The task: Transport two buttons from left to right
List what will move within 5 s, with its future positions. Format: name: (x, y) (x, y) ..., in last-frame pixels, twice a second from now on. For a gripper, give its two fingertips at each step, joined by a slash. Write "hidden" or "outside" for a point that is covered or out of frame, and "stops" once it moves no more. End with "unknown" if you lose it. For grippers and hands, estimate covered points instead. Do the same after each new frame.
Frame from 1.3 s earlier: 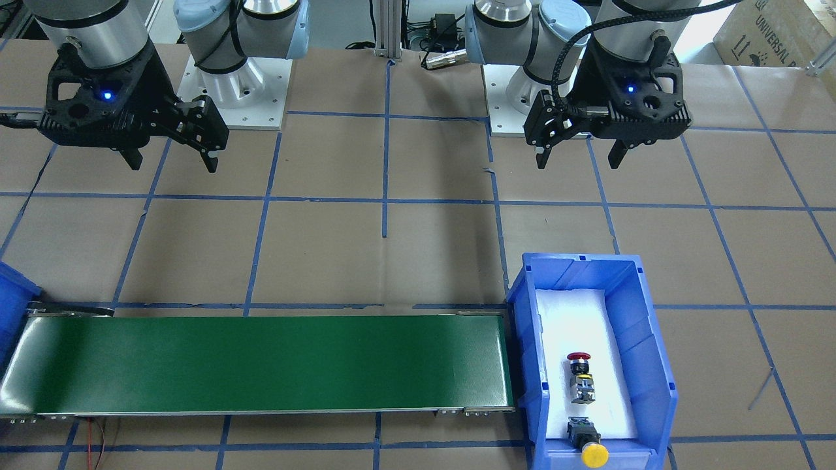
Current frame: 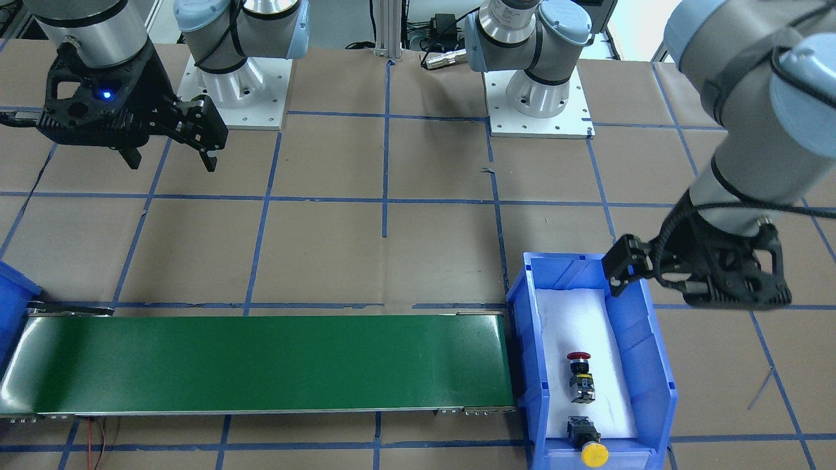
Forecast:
robot's left gripper: (679, 291)/(613, 288) (690, 396)/(625, 395) (675, 413)/(616, 421) (655, 386)/(599, 396) (649, 394)/(592, 399) (645, 411)/(588, 412) (646, 431)/(589, 430) (637, 444)/(580, 443) (627, 452)/(571, 450) (624, 455)/(571, 452) (613, 457)/(578, 456)

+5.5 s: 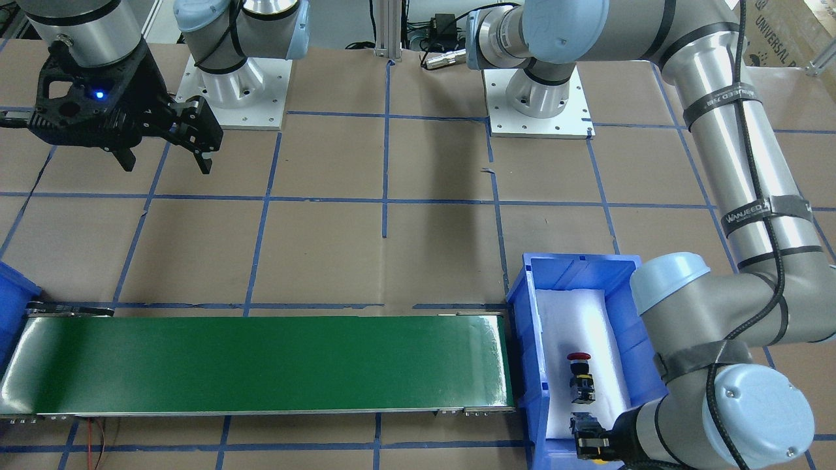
yellow push button: (590, 440) (548, 411) (505, 382) (463, 353) (447, 364) (437, 376) (442, 383) (446, 383) (450, 381) (453, 372) (456, 362)
robot's left gripper: (611, 452)/(585, 451) (642, 385)/(611, 383) (579, 343)/(547, 343) (481, 353)/(451, 352) (453, 371)/(425, 369) (447, 387)/(419, 384) (453, 394)/(426, 392) (461, 397)/(434, 396) (464, 393)/(436, 392) (469, 377)/(441, 377) (468, 370)/(441, 370)

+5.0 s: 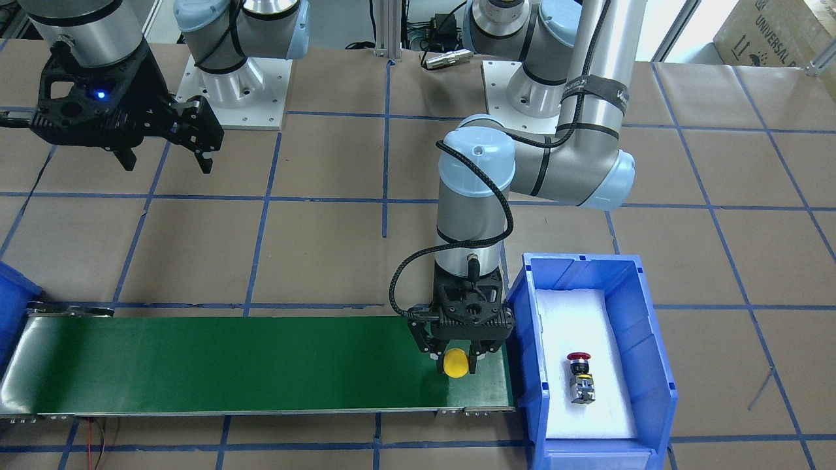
yellow push button: (456, 362) (455, 364) (454, 365) (446, 364) (437, 363) (429, 363) (419, 363) (410, 363) (400, 363) (390, 363) (381, 363)
robot's left gripper: (468, 370)/(441, 370) (468, 372)/(441, 372) (467, 372)/(441, 372) (475, 371)/(433, 371) (493, 365)/(433, 365) (598, 314)/(533, 312) (657, 323)/(595, 316) (644, 353)/(587, 345) (629, 364)/(579, 358) (608, 367)/(573, 364) (595, 361)/(562, 358)

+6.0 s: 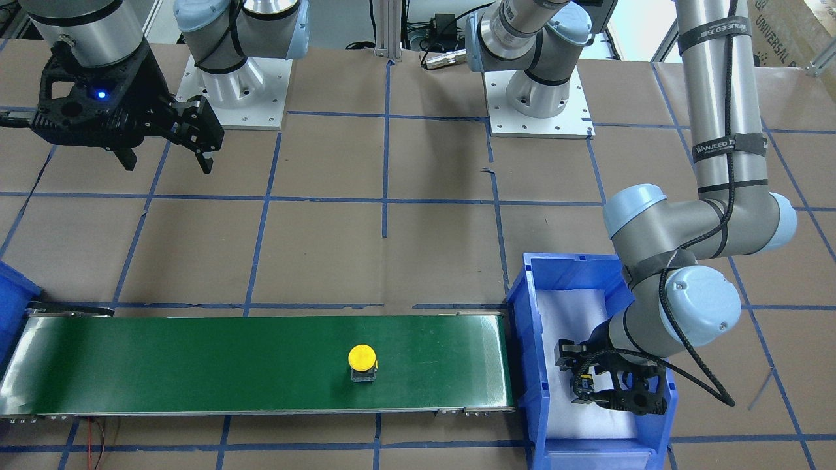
yellow push button: (363, 363) (353, 363) (343, 363) (334, 363) (324, 363) (315, 363) (308, 363) (300, 364) (291, 364) (282, 364) (273, 364)
red push button: (581, 377) (588, 380) (593, 382) (571, 376) (549, 369) (521, 368) (483, 378) (475, 377) (466, 375) (457, 375) (447, 376)
robot's left gripper: (594, 367)/(561, 364) (586, 369)/(569, 368) (600, 371)/(583, 370) (622, 352)/(602, 350) (590, 339)/(570, 338) (526, 355)/(506, 355) (490, 369)/(471, 368) (481, 366)/(463, 365) (492, 362)/(448, 362) (537, 345)/(478, 342) (636, 273)/(574, 272)

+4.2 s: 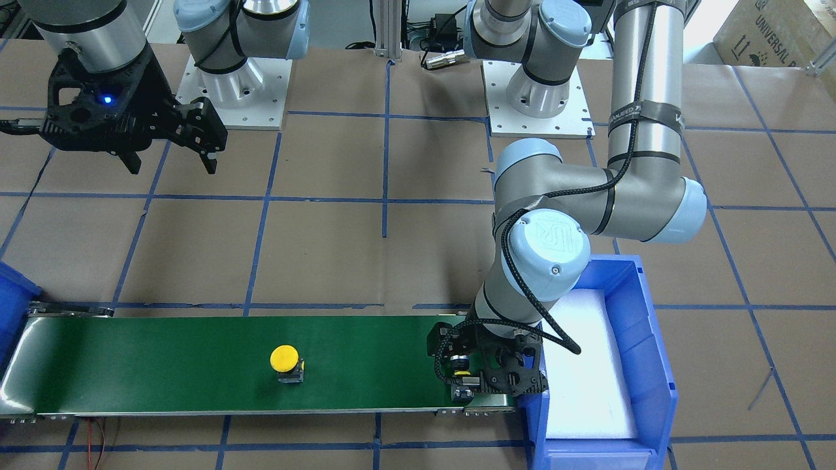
yellow push button: (287, 364) (279, 364) (270, 364) (261, 364) (251, 364) (243, 364) (235, 364) (226, 364) (216, 365) (207, 366) (198, 366)
red push button: (462, 375) (453, 375) (444, 376) (435, 375) (426, 375) (419, 375) (411, 375) (402, 375) (394, 375) (385, 375) (376, 375)
robot's left gripper: (501, 358)/(445, 358) (584, 324)/(524, 321) (652, 247)/(589, 248) (653, 233)/(590, 234) (640, 226)/(578, 228) stops
robot's right gripper: (211, 168)/(140, 169) (214, 169)/(144, 170) (189, 182)/(118, 181) (161, 242)/(88, 243) (116, 321)/(44, 323) (109, 336)/(39, 338) (114, 342)/(45, 342) (124, 344)/(58, 342) (134, 338)/(69, 338) (168, 343)/(103, 342) (207, 354)/(144, 355)

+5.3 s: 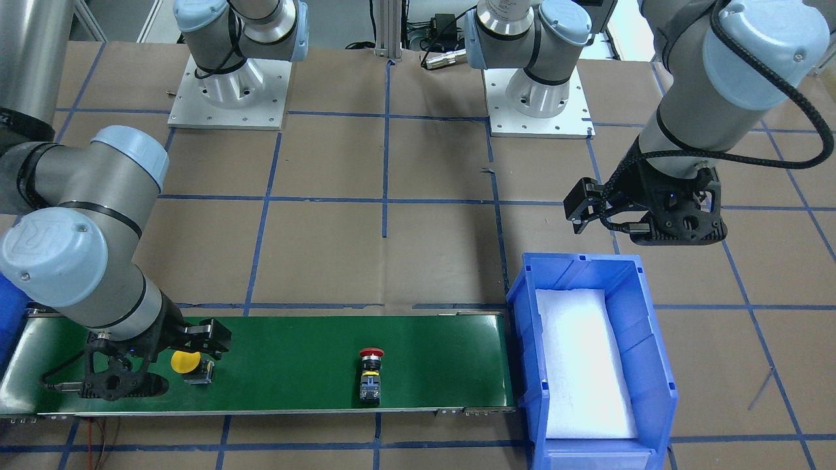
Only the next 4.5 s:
yellow push button: (192, 366) (181, 366) (144, 365) (51, 365) hidden hidden hidden hidden hidden hidden
red push button: (371, 375) (362, 375) (353, 376) (344, 376) (335, 376) (326, 376) (316, 376) (307, 377) (298, 377) (293, 377)
robot's left gripper: (639, 228)/(577, 229) (640, 228)/(578, 229) (639, 228)/(577, 228) (639, 228)/(577, 229) (639, 229)/(577, 229) (638, 227)/(576, 227) (626, 223)/(565, 224) (611, 217)/(551, 218) (627, 217)/(565, 213) (634, 216)/(571, 213)
robot's right gripper: (218, 355)/(158, 357) (214, 359)/(160, 361) (178, 365)/(152, 365) (76, 370)/(49, 369) outside outside outside outside outside outside

